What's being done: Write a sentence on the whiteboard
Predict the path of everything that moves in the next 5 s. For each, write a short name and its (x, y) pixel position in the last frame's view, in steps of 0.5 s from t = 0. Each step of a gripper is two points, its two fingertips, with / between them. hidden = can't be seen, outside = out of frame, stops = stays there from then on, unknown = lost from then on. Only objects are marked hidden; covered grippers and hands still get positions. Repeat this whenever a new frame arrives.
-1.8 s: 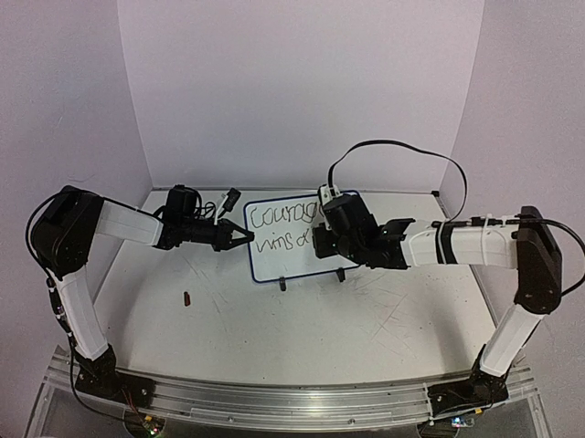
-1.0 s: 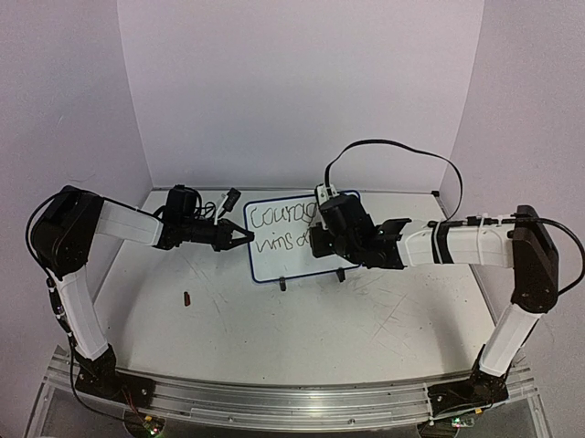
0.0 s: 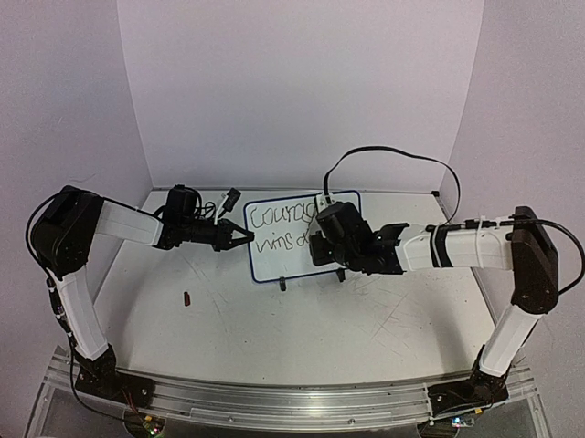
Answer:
marker pen: (320, 239) (320, 229) (320, 229) (320, 239) (322, 249) (331, 228) (332, 234) (327, 237) stops
right gripper: (314, 238)/(320, 236) (314, 228)/(320, 226) (314, 229)/(320, 227) (314, 238)/(320, 236) (316, 248)/(322, 246) (325, 227)/(331, 226) (326, 233)/(332, 231) (321, 236)/(327, 234) stops

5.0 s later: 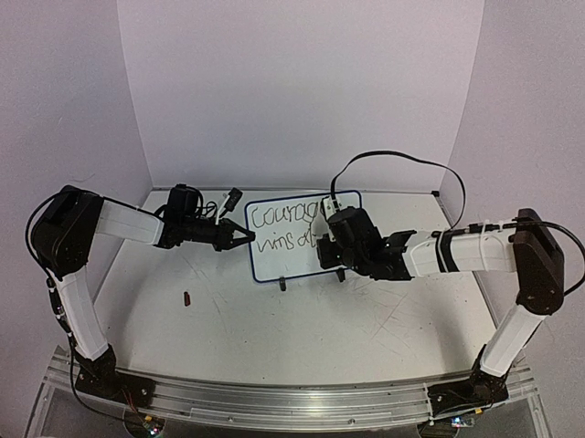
marker pen: (327, 242) (328, 243) (328, 244) (329, 241) (329, 240) (329, 241) (331, 245) (333, 242) (337, 234) stops
right gripper: (322, 241)/(327, 239) (322, 242)/(328, 240) (323, 243)/(328, 241) (323, 240)/(329, 239) (324, 239)/(329, 237) (324, 240)/(329, 238) (325, 244)/(331, 242) (327, 241)/(333, 239) (332, 233)/(337, 231) stops

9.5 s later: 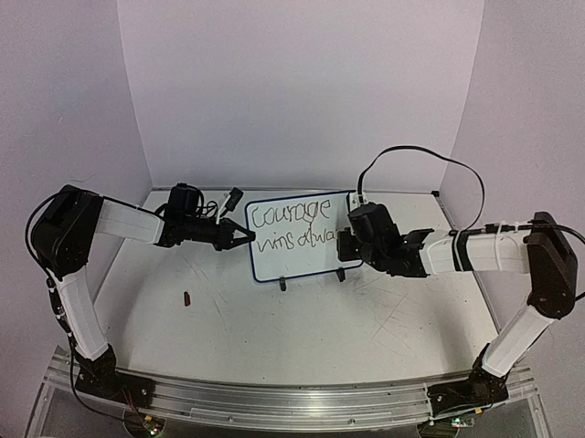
marker pen: (347, 235) (348, 236) (348, 238) (349, 235) (351, 232) (352, 240) (350, 249) (358, 240) (364, 233) (361, 231) (359, 229)
right gripper: (342, 234)/(347, 232) (342, 236)/(348, 234) (343, 238)/(348, 236) (344, 234)/(349, 232) (345, 231)/(351, 229) (346, 239)/(352, 237) (345, 248)/(350, 246) (353, 239)/(358, 237) (358, 232)/(364, 231) (355, 230)/(361, 229) (354, 228)/(359, 228)

